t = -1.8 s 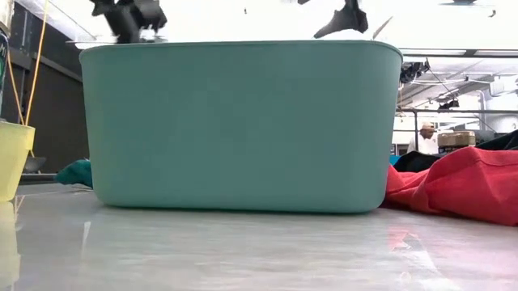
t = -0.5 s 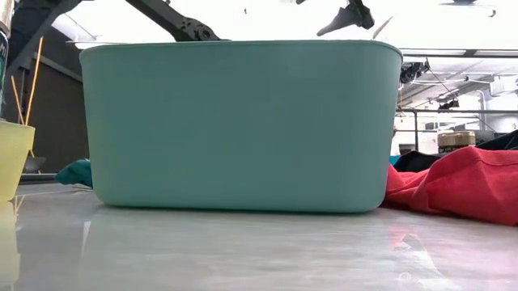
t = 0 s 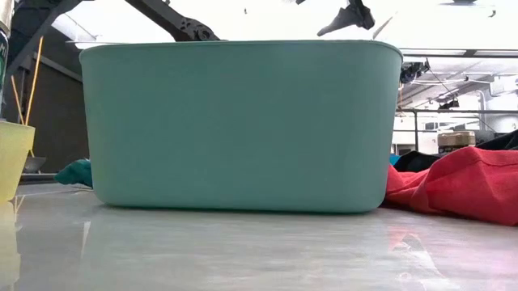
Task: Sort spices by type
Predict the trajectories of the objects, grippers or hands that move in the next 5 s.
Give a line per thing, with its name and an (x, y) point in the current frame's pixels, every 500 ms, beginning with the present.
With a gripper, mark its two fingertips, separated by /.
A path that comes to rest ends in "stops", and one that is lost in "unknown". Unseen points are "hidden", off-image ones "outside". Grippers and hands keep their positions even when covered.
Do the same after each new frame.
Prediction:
spice jar with tan lid: (456, 162) (456, 162) (456, 162) (456, 162) (456, 162) (456, 162) (456, 162) (456, 162) (454, 162) (440, 162) (399, 160)
robot's left gripper: (230, 131)/(235, 136) (229, 129)/(236, 135) (226, 133)/(235, 135) (227, 133)/(235, 135) (225, 129)/(237, 131) (240, 88)/(252, 76) (240, 49)/(250, 17) (228, 42)/(242, 8) (230, 42)/(245, 6) (240, 17)/outside (244, 30)/outside
robot's right gripper: (298, 4)/(317, 34) (298, 3)/(317, 33) (298, 3)/(317, 33) (298, 3)/(317, 33) (298, 3)/(317, 33) (318, 35)/(341, 54) (401, 86)/(423, 89) (458, 112)/(459, 112) (459, 125)/(459, 125) (437, 136)/(438, 136) (390, 141)/(390, 141)

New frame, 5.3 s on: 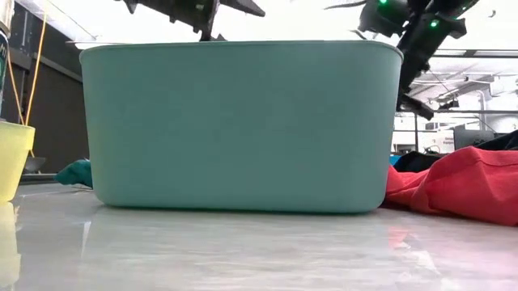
robot's left gripper: (251, 45)/(266, 8) (262, 52)/(272, 13) (260, 55)/(268, 23) (234, 87)/(236, 66) (255, 106)/(256, 99) (260, 127)/(265, 124) (260, 123)/(264, 121) (252, 130)/(256, 129) (259, 106)/(264, 102) (252, 83)/(263, 78) (245, 125)/(257, 125)
robot's right gripper: (357, 138)/(357, 138) (320, 135)/(320, 135) (276, 129)/(276, 129) (276, 80)/(276, 80) (315, 59)/(315, 59) (316, 61)/(316, 61) (319, 64)/(319, 64) stops

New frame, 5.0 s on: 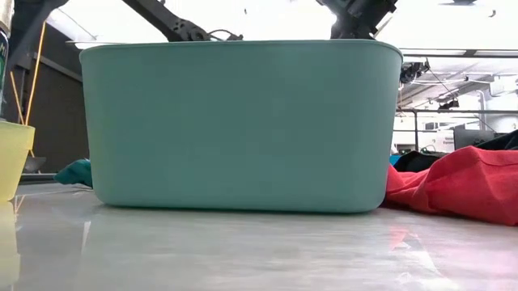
furikake seasoning jar: (2, 81) (8, 105) (8, 105) (8, 105) (8, 105) (8, 105) (8, 105) (9, 106) (14, 112) (16, 99) (23, 50)
robot's left gripper: (245, 125)/(257, 125) (241, 128)/(258, 129) (242, 71)/(257, 59) (184, 20)/outside outside outside outside outside (48, 28)/outside (41, 58)/outside outside
robot's right gripper: (322, 66)/(322, 66) (322, 66)/(322, 66) (348, 63)/(348, 63) (363, 46)/(363, 46) (349, 45)/(349, 45) (353, 48)/(353, 48) (363, 55)/(363, 55) stops

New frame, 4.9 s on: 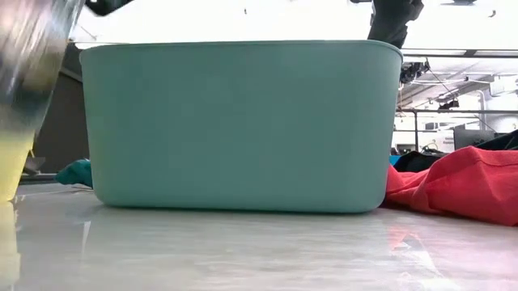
robot's left gripper: outside (232, 14)/(231, 5) (228, 123)/(233, 124) (231, 136)/(238, 139) (230, 130)/(241, 133) (246, 97)/(257, 88) outside outside stops
robot's right gripper: (364, 56)/(364, 56) (363, 56)/(363, 56) (350, 51)/(350, 51) (346, 51)/(346, 51) (346, 52)/(346, 52) (352, 44)/(352, 45) outside/(398, 12) outside outside stops

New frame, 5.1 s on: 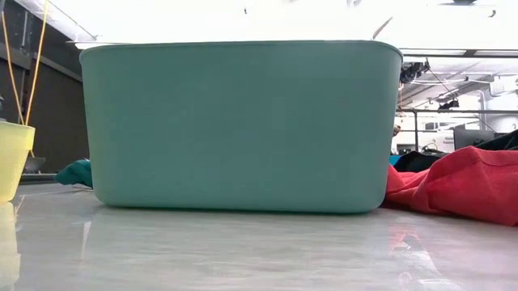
spice jar with yellow lid: hidden hidden (432, 38) (415, 106) (401, 150) (401, 166) stops
robot's left gripper: outside outside outside outside outside outside outside outside (143, 24)/outside (48, 45)/outside (12, 65)/outside
robot's right gripper: outside outside (394, 2)/(408, 19) (382, 99)/(396, 98) (397, 136)/(413, 136) (397, 154)/(413, 154) (396, 152)/(415, 153) (393, 124)/(411, 125) (361, 75)/(376, 84) (344, 43)/(357, 56) (342, 39)/(356, 52)

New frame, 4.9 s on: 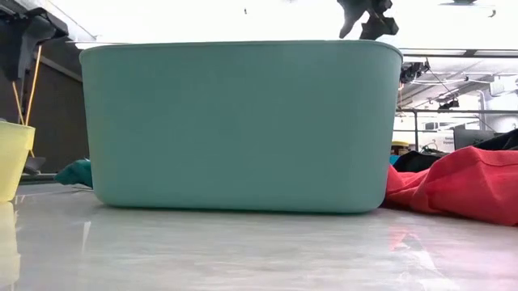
brown spice bottle: hidden hidden hidden hidden (192, 8) (251, 3) (275, 5) (275, 6) (296, 15) (334, 33) (368, 49)
robot's left gripper: (12, 64)/outside outside outside outside outside outside outside outside outside (221, 13)/outside (205, 16)/outside
robot's right gripper: (342, 39)/(356, 52) (342, 39)/(356, 52) (342, 39)/(356, 52) (342, 39)/(355, 52) outside/(313, 10) outside (261, 6)/(266, 19) (256, 11)/(261, 20) (272, 24)/(276, 32) (337, 47)/(337, 51) (354, 92)/(367, 97)

